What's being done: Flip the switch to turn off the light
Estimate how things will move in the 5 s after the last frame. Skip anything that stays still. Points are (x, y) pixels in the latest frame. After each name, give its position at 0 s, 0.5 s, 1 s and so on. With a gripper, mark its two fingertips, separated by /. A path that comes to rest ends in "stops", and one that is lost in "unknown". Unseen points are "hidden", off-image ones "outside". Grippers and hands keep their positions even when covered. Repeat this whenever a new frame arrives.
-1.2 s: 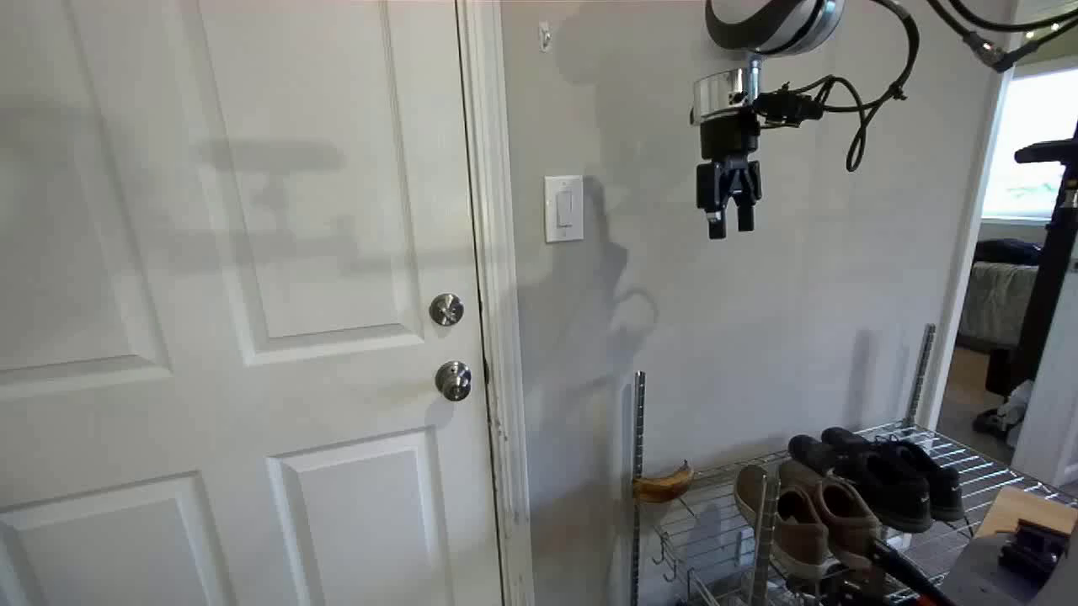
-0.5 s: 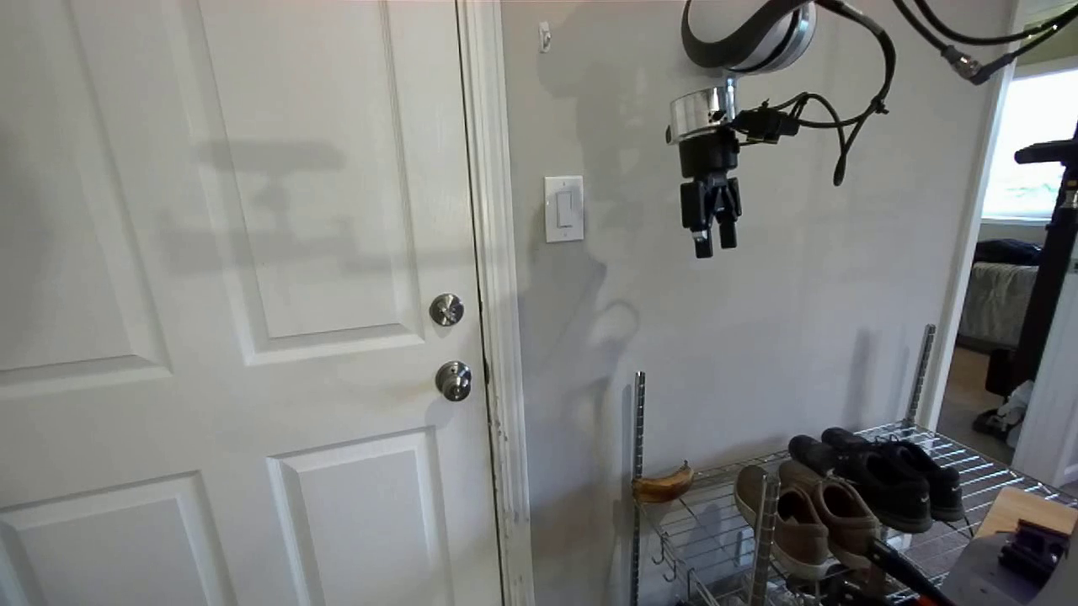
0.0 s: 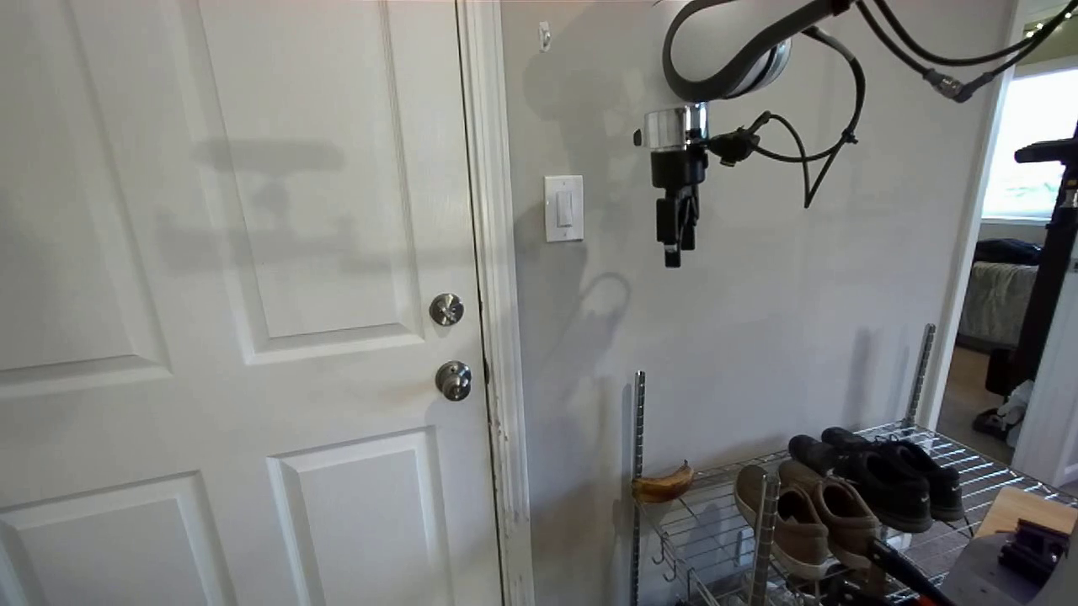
gripper: (688, 250)/(674, 266) (682, 257)/(678, 279) (668, 240)/(679, 262) (680, 226)/(681, 244) (676, 231)/(672, 246) (673, 232)/(669, 247) (630, 239)/(622, 255) (578, 246)/(564, 262) (568, 222)/(549, 236) stops

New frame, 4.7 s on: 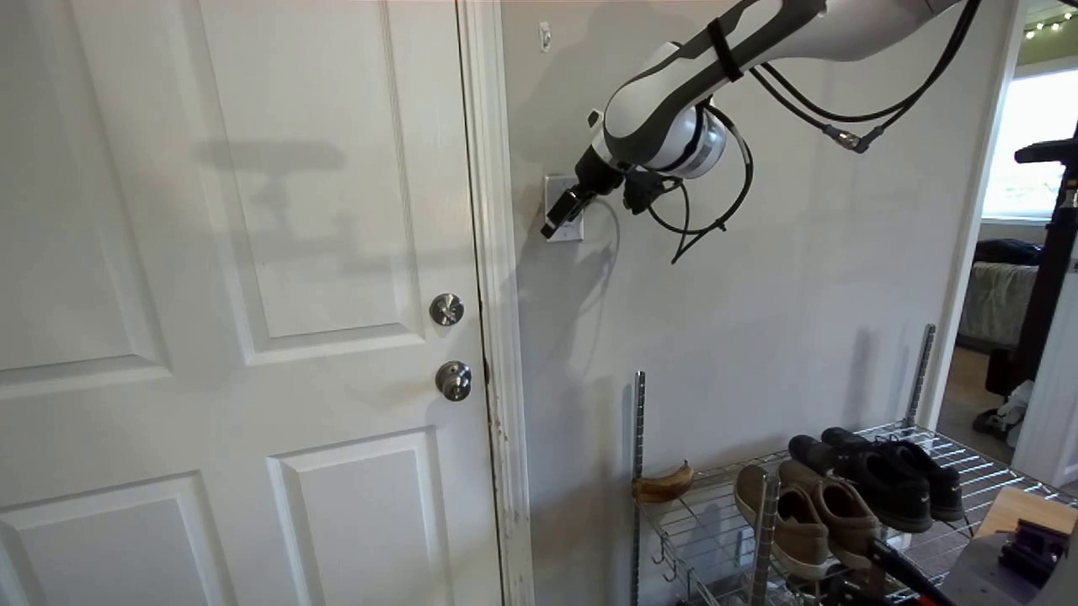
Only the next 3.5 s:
gripper: (566, 221)/(546, 235) (565, 226)/(544, 239) (563, 228)/(541, 239) (555, 228)/(532, 242) (555, 230)/(531, 245) (583, 213)/(554, 222) (604, 210)/(570, 214) (604, 211)/(570, 215)

